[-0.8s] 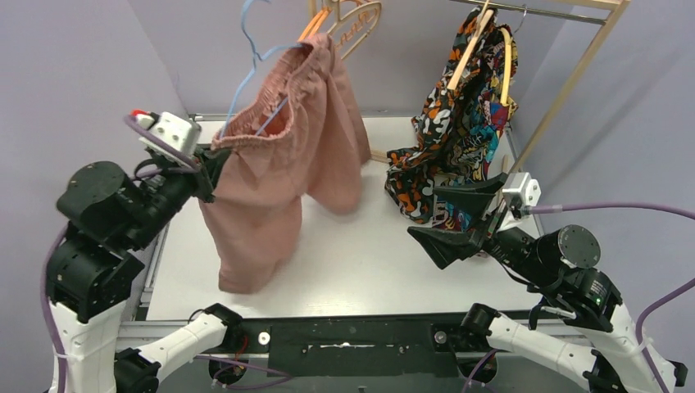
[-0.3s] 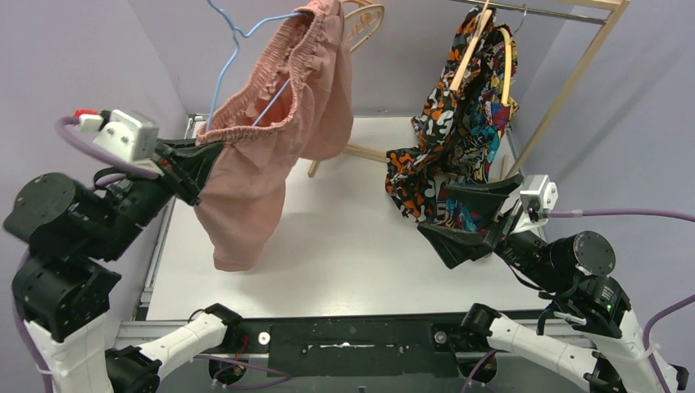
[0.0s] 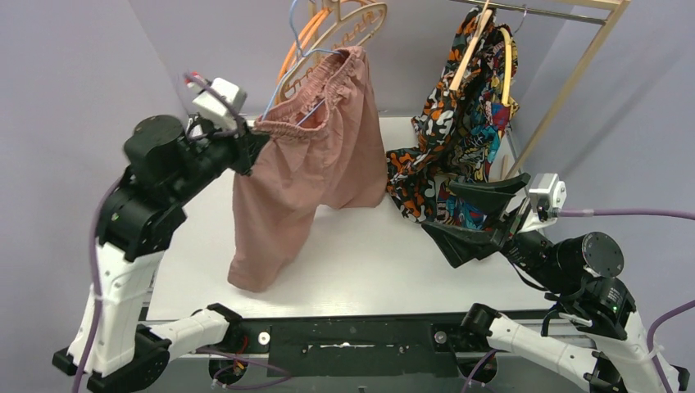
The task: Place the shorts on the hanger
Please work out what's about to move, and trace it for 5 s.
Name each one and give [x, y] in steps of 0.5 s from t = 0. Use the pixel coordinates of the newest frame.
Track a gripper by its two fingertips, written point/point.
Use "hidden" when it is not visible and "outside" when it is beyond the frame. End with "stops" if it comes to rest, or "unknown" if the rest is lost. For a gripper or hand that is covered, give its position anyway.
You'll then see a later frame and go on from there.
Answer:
pink shorts: [306, 161] [340, 121] [376, 119] [390, 115] [397, 113] [401, 117] stops
blue wire hanger: [302, 78] [331, 51] [384, 56] [404, 51] [424, 47] [436, 52] [435, 52] [434, 48] [434, 47] [434, 50] [435, 53]
robot's left gripper: [266, 134]/[266, 134] [305, 100]/[305, 101] [351, 99]/[351, 99] [369, 90]/[369, 90] [390, 77]/[390, 77] [401, 91]/[402, 91] [396, 89]/[397, 90] [399, 80]/[399, 80] [400, 80]/[401, 81] [400, 85]/[400, 85] [401, 86]/[401, 87]

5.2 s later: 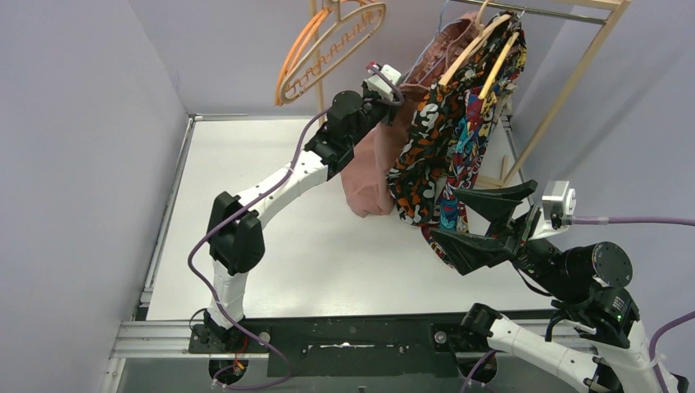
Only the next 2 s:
robot's left gripper: [401, 87]/[405, 89] [364, 97]/[383, 109] [304, 123]/[332, 135] [282, 159]/[310, 168] [283, 200]/[308, 205]
robot's right gripper: [431, 227]/[451, 191] [430, 223]/[452, 192] [413, 216]/[440, 196] [414, 196]/[448, 197] [410, 208]/[442, 209]

